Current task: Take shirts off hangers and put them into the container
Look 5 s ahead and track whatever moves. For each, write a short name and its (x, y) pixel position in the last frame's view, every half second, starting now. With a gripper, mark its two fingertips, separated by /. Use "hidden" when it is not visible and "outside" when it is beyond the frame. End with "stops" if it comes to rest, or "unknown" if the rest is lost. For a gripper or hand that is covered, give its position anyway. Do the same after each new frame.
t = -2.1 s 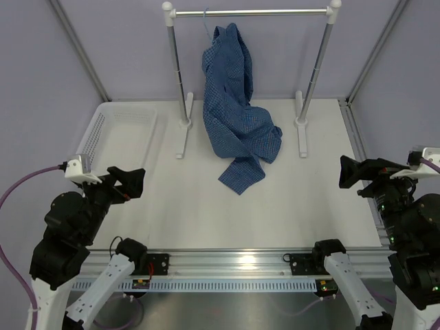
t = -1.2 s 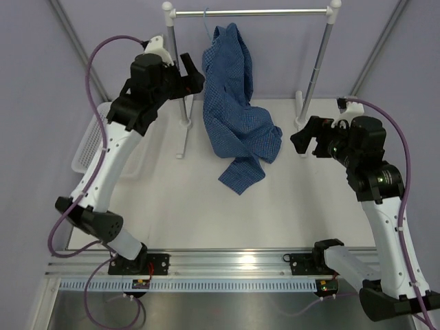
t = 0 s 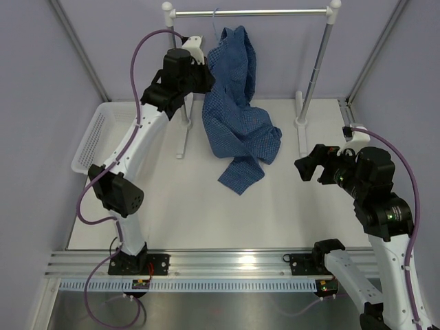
blue checked shirt: (238, 115) (212, 123) (213, 150) (214, 170) (218, 172) (219, 172) (221, 173) (228, 174) (236, 174) (239, 174) (240, 175)
light blue wire hanger: (221, 58) (211, 55) (236, 105) (255, 140) (259, 143) (260, 143) (264, 144) (272, 142) (280, 139) (283, 137) (287, 131)
robot's left gripper: (214, 79)/(214, 79) (196, 60)/(196, 60) (212, 124)/(212, 124) (234, 155)/(234, 156) (238, 156)/(238, 157) (238, 155)/(238, 155) (239, 153)/(240, 154) (212, 148)/(227, 161) (209, 153)/(224, 162) (216, 158)/(216, 158) (195, 160)/(195, 160)
robot's right gripper: (297, 162)/(321, 161) (298, 164)/(324, 162) (302, 156)/(327, 150) (273, 123)/(291, 115) (256, 117)/(269, 111) (257, 117)/(265, 114) (264, 118)/(264, 118) (281, 110)/(281, 110) (285, 107)/(285, 107) (288, 107)/(288, 107) (298, 104)/(298, 104)

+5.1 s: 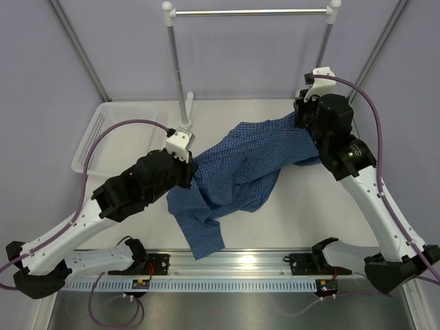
blue checked shirt: (241, 175) (247, 171) (260, 180) (269, 187) stops
light blue wire hanger: (287, 131) (281, 114) (278, 132) (276, 147) (272, 149) (269, 151) (251, 140) (226, 96) (211, 45) (211, 50) (214, 56)
robot's left gripper: (197, 165)/(197, 165) (196, 177)/(196, 177) (190, 172)/(212, 179) (196, 145)/(215, 165) (230, 158)/(241, 170) (240, 169)/(241, 170) (229, 164)/(229, 164) (193, 117)/(194, 117) (201, 73)/(201, 73) (203, 80)/(203, 80) (182, 85)/(209, 89)
robot's right gripper: (299, 103)/(299, 103) (300, 89)/(300, 89) (306, 93)/(306, 93) (283, 121)/(283, 121) (275, 122)/(275, 122) (274, 122)/(274, 122) (270, 130)/(294, 117) (306, 150)/(335, 139) (303, 159)/(331, 151) (301, 164)/(328, 156) (300, 165)/(327, 158)

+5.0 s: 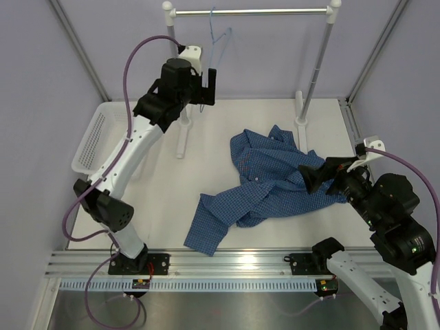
blue checked shirt: (269, 187) (269, 187) (269, 187) (269, 188) (258, 186) (218, 180) (164, 166) (124, 128) (113, 109) (131, 133) (133, 140)
robot's left gripper: (186, 86)/(213, 90) (214, 123)/(240, 137) (246, 182)/(265, 197) (257, 183)/(275, 196) (255, 188)/(256, 188) (215, 159)/(216, 159) (132, 142)/(133, 141) (65, 61)/(66, 61) (54, 51)/(55, 50) (109, 112)/(110, 111) (110, 145)/(118, 140)
robot's right gripper: (300, 165)/(327, 158) (301, 164)/(328, 158) (307, 167)/(334, 163) (307, 170)/(333, 167) (306, 171)/(332, 167) (299, 163)/(326, 160) (287, 156)/(313, 151) (282, 157)/(306, 149) (280, 163)/(303, 155) stops

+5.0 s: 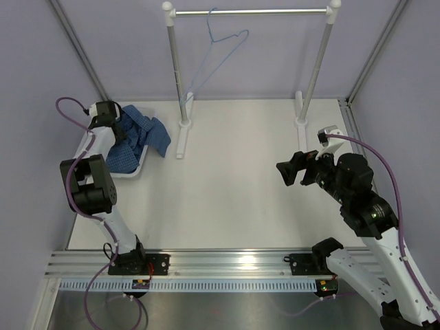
blue checked shirt: (133, 140) (131, 140) (128, 140) (127, 140) (125, 139) (124, 139) (122, 138) (120, 139) (123, 139) (124, 145) (124, 144)
robot's left gripper: (110, 145)/(118, 140) (97, 131)/(119, 119) (137, 147)/(160, 136) (151, 158)/(168, 147) (155, 158)/(169, 149) (157, 148)/(167, 142) (159, 146)/(160, 145) (156, 136)/(156, 136) (106, 121)/(106, 120) (120, 159)/(120, 159) (90, 134)/(111, 118)
robot's right gripper: (278, 164)/(301, 157) (278, 164)/(302, 157) (280, 166)/(303, 159) (282, 168)/(304, 162) (283, 170)/(307, 164) (285, 170)/(309, 165) (285, 169)/(309, 165) (285, 169)/(309, 165) (284, 167)/(308, 163) (287, 167)/(311, 163) (296, 164)/(322, 160)

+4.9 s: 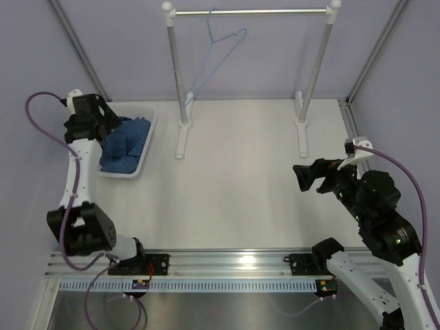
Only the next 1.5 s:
robot's left gripper: (93, 138)/(113, 123) (81, 132)/(112, 124) (93, 165)/(125, 162) (91, 178)/(122, 175)
robot's right gripper: (295, 165)/(321, 160) (334, 153)/(366, 148) (343, 154)/(378, 150) (346, 154)/(381, 150)

